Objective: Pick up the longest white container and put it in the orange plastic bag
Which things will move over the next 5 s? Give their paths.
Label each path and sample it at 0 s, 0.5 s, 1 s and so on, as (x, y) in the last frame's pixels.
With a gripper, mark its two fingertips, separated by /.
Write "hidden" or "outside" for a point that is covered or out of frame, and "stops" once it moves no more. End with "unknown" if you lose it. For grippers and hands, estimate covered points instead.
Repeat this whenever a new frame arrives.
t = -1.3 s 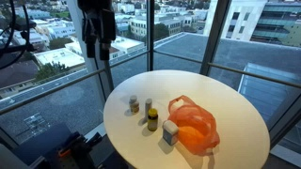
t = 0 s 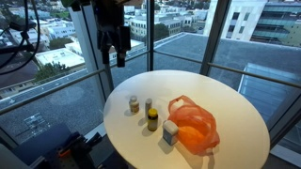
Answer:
tall slim white container: (149, 109) (149, 109) (149, 109) (149, 109) (149, 109) (149, 109) (149, 109) (150, 106) (154, 98) (166, 90) (183, 89)
gripper: (121, 68)/(107, 65) (139, 84)/(126, 79) (142, 88)/(129, 83) (147, 92)/(133, 86) (151, 97)/(137, 90) (153, 102)/(139, 96) (153, 106)/(141, 100) (150, 105)/(145, 102) (154, 93)/(149, 90) (166, 84)/(161, 82) (184, 85)/(179, 81)

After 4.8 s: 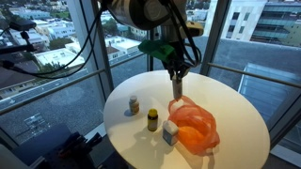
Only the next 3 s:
tall slim white container: (177, 88) (187, 98) (189, 111) (185, 120) (183, 124) stops
gripper: (178, 83)/(173, 80) (189, 93)/(184, 89) (192, 108)/(187, 104) (187, 118)/(182, 113) (185, 122)/(180, 116) (182, 112)/(169, 100) (161, 102)/(148, 92)

